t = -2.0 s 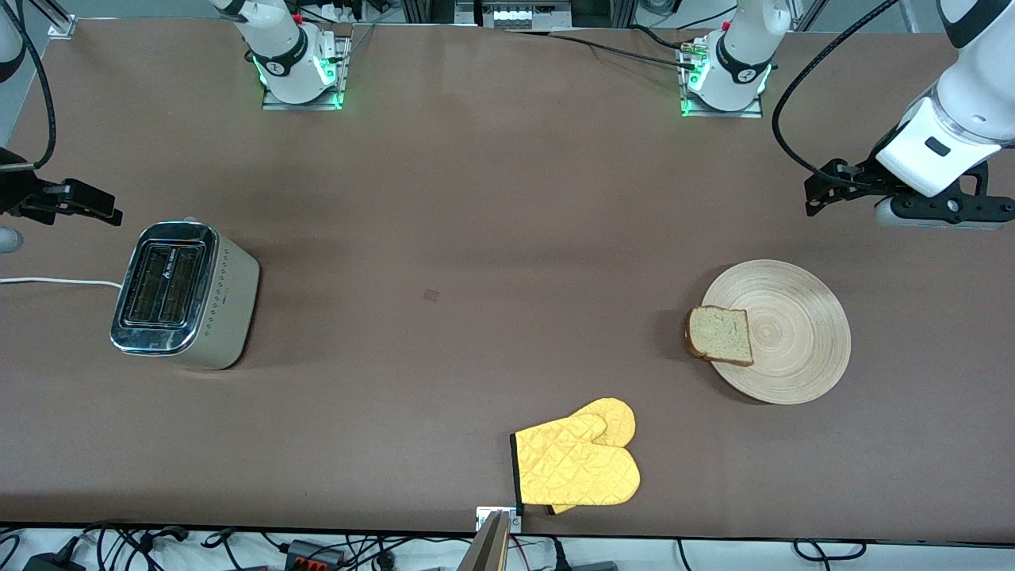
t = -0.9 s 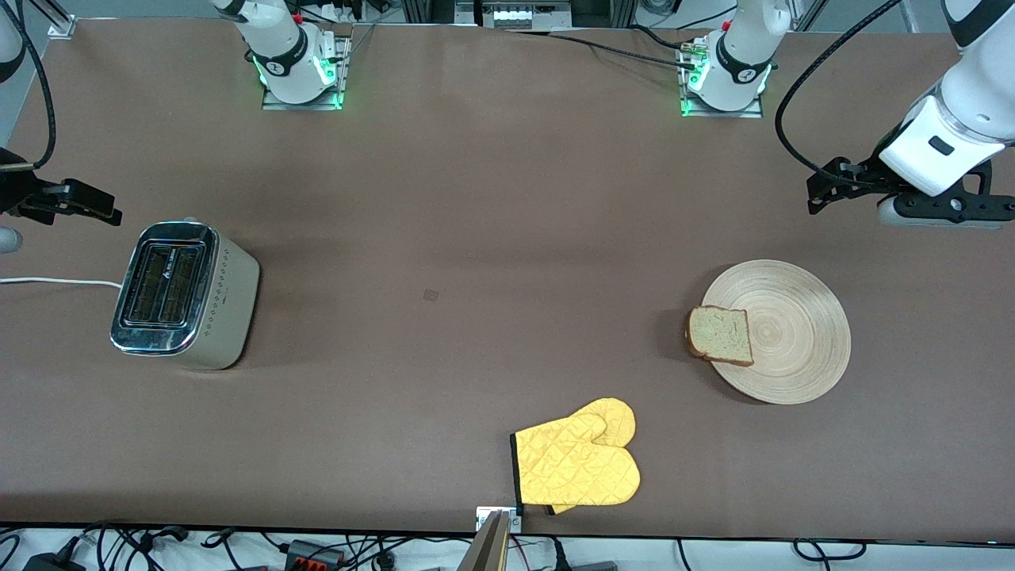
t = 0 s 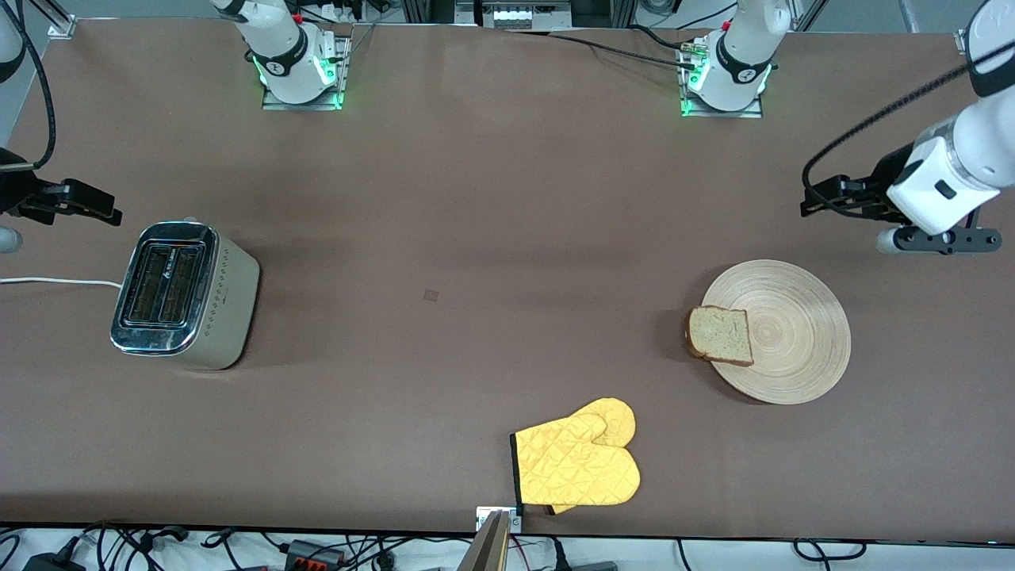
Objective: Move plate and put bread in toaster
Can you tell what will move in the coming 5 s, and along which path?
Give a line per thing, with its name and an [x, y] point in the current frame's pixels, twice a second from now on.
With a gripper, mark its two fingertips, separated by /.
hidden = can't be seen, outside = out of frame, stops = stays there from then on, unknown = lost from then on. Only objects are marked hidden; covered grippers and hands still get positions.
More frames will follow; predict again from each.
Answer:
round wooden plate: [776, 332] [776, 332] [776, 332] [776, 332] [776, 332] [760, 331] [718, 330] [613, 308] [525, 296] [492, 294] [492, 295]
slice of bread: [718, 335] [718, 335] [718, 335] [718, 335] [718, 335] [701, 332] [655, 326] [552, 296] [468, 288] [437, 287] [439, 287]
robot's left gripper: [804, 210]/[860, 212] [839, 241]/[883, 247] [844, 289]/[866, 294] [853, 318]/[868, 322] [828, 324]/[833, 326] [822, 327]/[823, 328] [778, 330]/[778, 331] [675, 313]/[675, 314] [574, 304]/[576, 305] [543, 298]/[545, 299] [554, 303]/[563, 309]
robot's right gripper: [68, 217]/[128, 217] [68, 217]/[128, 217] [69, 217]/[128, 217] [69, 217]/[128, 217] [69, 217]/[128, 217] [66, 217]/[126, 217] [65, 216]/[126, 217] [66, 217]/[126, 218] [80, 219]/[137, 220] [118, 242]/[172, 242] [134, 247]/[188, 245]

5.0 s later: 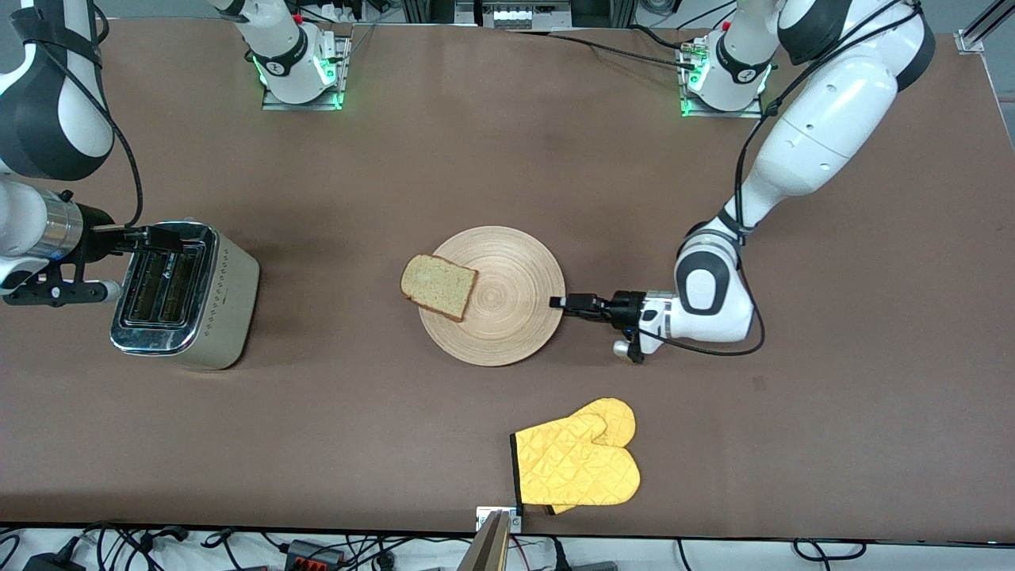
robot's left gripper: [550, 302]/[558, 307] [638, 303]/[653, 325] [733, 269]/[769, 300] [801, 239]/[863, 256] [843, 222]/[907, 226] [830, 206]/[895, 213] stops
robot's right gripper: [134, 247]/[187, 245] [145, 247]/[199, 244] [171, 251]/[220, 246] [253, 249]/[294, 254] [315, 261]/[346, 268] [361, 254]/[386, 257] [373, 266]/[396, 267] [397, 272]/[419, 272] [400, 275]/[420, 275] [408, 277]/[420, 277] [419, 279]/[422, 279]

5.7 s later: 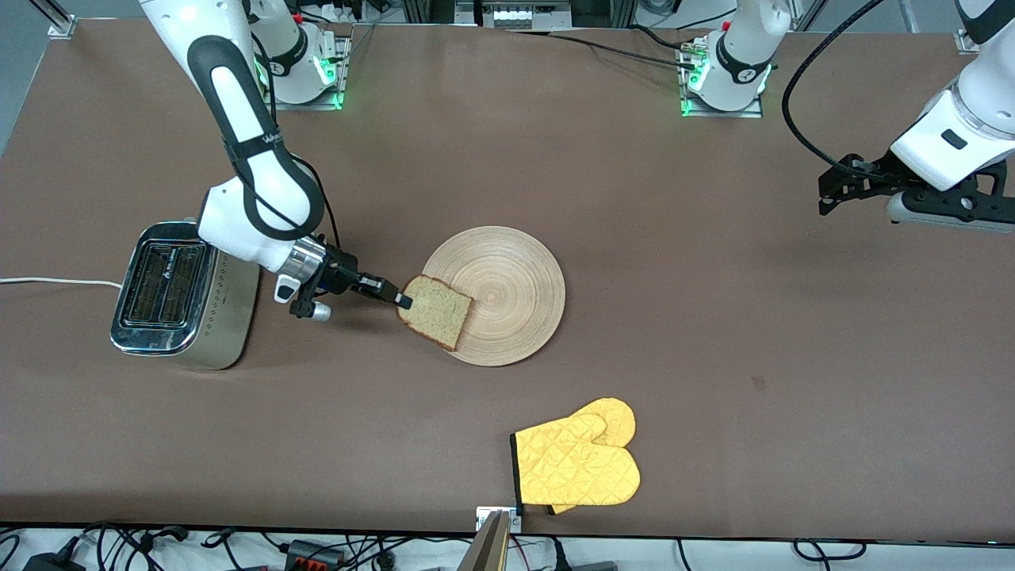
slice of bread: [435, 311] [340, 283] [246, 255] [170, 250] [143, 265] [146, 277] [159, 285] [174, 286] stops
robot's right gripper: [412, 301]/[414, 301] [382, 296]/[385, 296] [235, 252]/[239, 253] [145, 248]/[150, 248] [120, 268]/[125, 268] [131, 275]/[136, 275] [130, 290]/[137, 291] [125, 290]/[162, 292] [94, 272]/[152, 273] stops

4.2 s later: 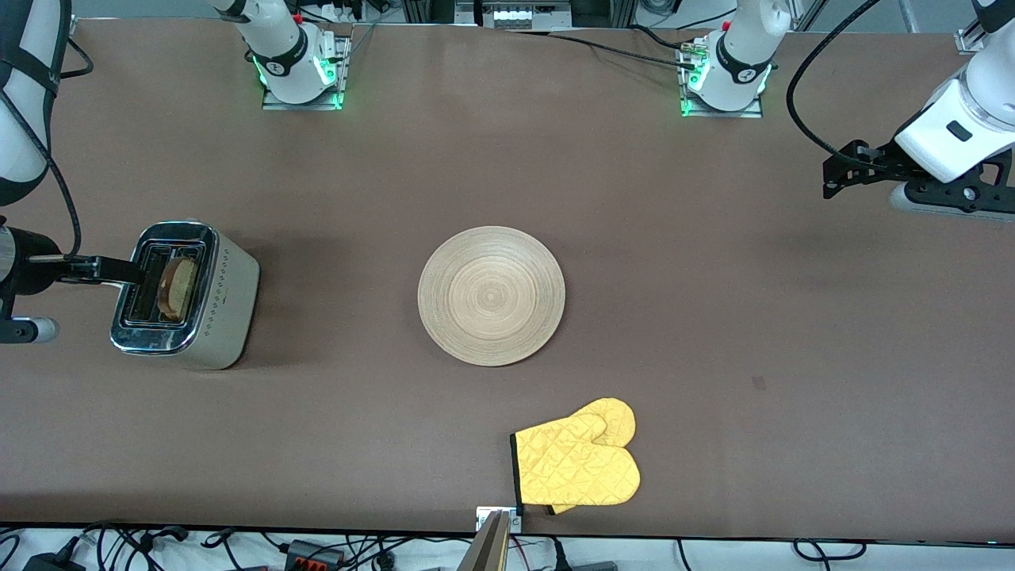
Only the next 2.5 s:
robot's right gripper: [92, 273]/[151, 274] [99, 269]/[160, 269] [84, 254]/[145, 262] [84, 219]/[139, 230] [97, 209]/[150, 219] [93, 214]/[147, 225]

